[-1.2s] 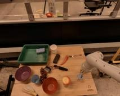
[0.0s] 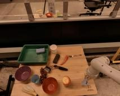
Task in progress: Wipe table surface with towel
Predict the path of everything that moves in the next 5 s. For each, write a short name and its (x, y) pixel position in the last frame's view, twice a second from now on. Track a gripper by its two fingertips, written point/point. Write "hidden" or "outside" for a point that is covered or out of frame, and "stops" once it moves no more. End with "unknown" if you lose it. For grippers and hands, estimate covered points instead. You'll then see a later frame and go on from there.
small blue towel: (85, 82) (81, 79) (78, 79) (79, 83) (83, 79) (81, 77) (80, 76) stops
robot's right gripper: (87, 78)/(86, 77) (85, 73)/(84, 73) (78, 74)/(78, 73) (80, 78)/(80, 77) (84, 75)/(84, 74) (82, 72)/(81, 71) stops

